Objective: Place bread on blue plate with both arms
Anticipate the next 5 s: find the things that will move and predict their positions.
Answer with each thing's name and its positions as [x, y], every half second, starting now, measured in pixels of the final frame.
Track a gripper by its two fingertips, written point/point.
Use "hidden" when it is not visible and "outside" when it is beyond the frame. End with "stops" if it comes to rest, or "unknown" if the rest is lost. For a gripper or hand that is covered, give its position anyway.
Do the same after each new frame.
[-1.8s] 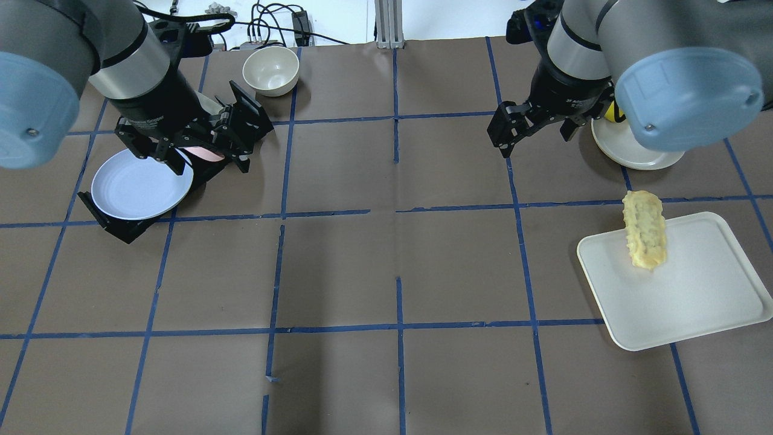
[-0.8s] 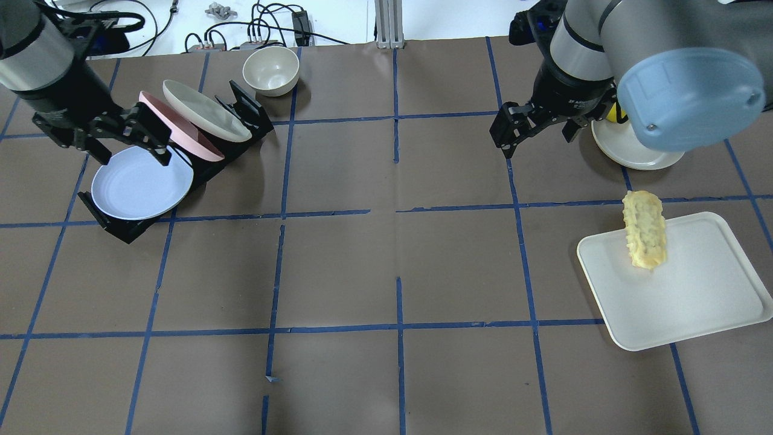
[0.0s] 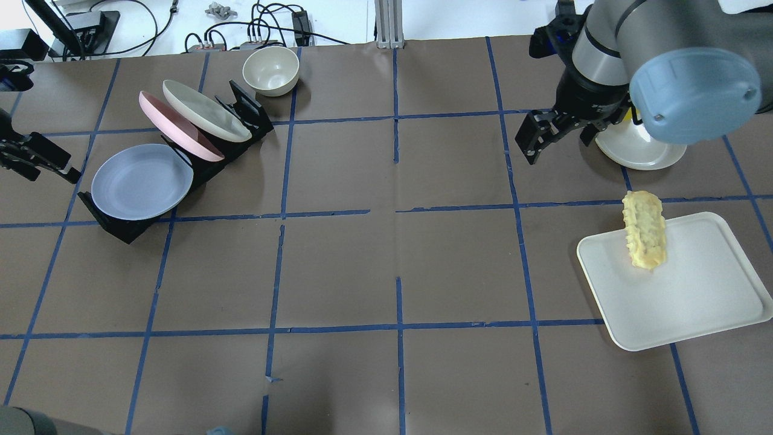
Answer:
long yellow bread: [645, 230] [645, 230] [644, 231] [644, 230] [645, 222] [646, 214] [621, 198] [614, 207] [627, 232] [629, 251] [608, 253]
robot's left gripper: [39, 177]/[78, 179] [46, 178]/[80, 179] [53, 183]/[85, 183] [69, 192]/[97, 191] [79, 179]/[105, 177] [84, 177]/[109, 175] [85, 177]/[111, 175] [86, 177]/[111, 175] [91, 178]/[115, 175] stops
robot's right gripper: [532, 159]/[583, 143] [608, 189]/[649, 169] [623, 213]/[660, 192] [622, 229]/[655, 210] [632, 227]/[646, 219] [641, 200]/[645, 198] [612, 181]/[617, 180] [606, 193]/[610, 191] [634, 222]/[638, 220] [629, 236]/[638, 232] [621, 226]/[660, 210]

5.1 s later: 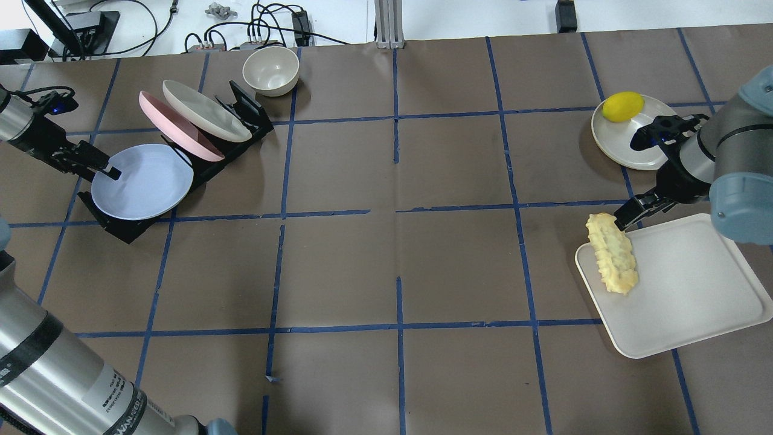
light blue plate: [141, 182] [141, 182] [141, 182] [136, 181] [130, 180] [126, 182] [135, 181] [159, 180] [232, 177] [313, 174] [379, 183]
robot's left gripper: [95, 178]/[118, 175] [106, 181]/[121, 179] [108, 177]/[112, 176] [100, 174]/[103, 173] [90, 172]/[92, 172] [81, 173]/[83, 172] [78, 176]/[80, 176] [107, 177]/[109, 177] [174, 179]/[175, 178] [261, 175]/[263, 175] [333, 182]/[335, 181]
robot's right gripper: [620, 224]/[660, 208] [596, 194]/[637, 174] [561, 183]/[605, 162] [547, 183]/[592, 162] [547, 183]/[592, 162] [544, 186]/[589, 165] [543, 188]/[588, 167] [543, 191]/[587, 170] stops

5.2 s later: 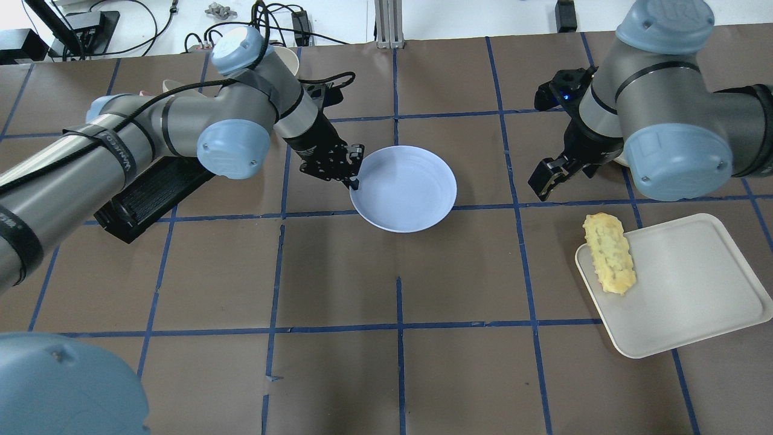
light blue plate: [403, 188] [408, 208] stops
long yellow bread: [610, 253] [610, 253] [610, 253] [610, 253] [610, 254] [591, 244] [536, 214] [449, 196] [403, 197] stops
robot's left gripper: [354, 186]/[356, 185] [364, 190]/[368, 189] [300, 158]/[334, 150] [220, 146]/[273, 137] [178, 145]/[239, 141] [182, 141]/[241, 139] [181, 145]/[240, 144] stops
robot's right gripper: [541, 195]/[585, 174] [541, 197]/[585, 176] [565, 206]/[606, 186] [590, 228]/[626, 207] [587, 244]/[621, 224] [592, 241]/[603, 236] [535, 196]/[540, 194] [427, 169]/[433, 167] [397, 186]/[403, 185] [400, 177]/[429, 168] [413, 167]/[454, 153]

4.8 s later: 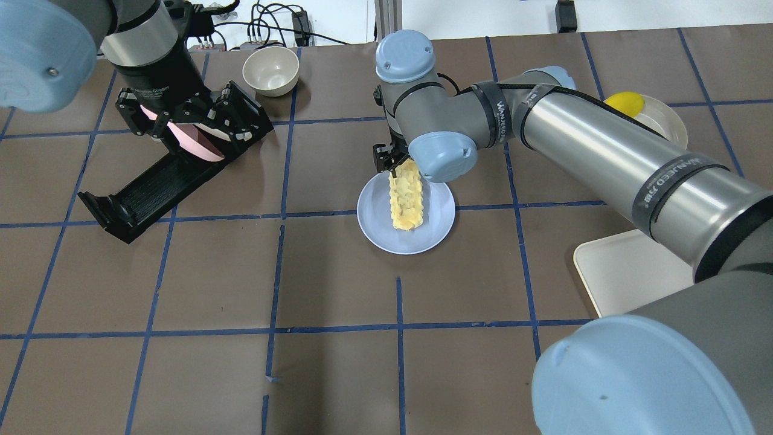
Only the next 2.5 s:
robot's right gripper: [398, 172]/[439, 160] [456, 163]/[498, 148] [514, 177]/[563, 164] [522, 189]/[574, 176] [522, 177]/[575, 164] [523, 161]/[578, 148]

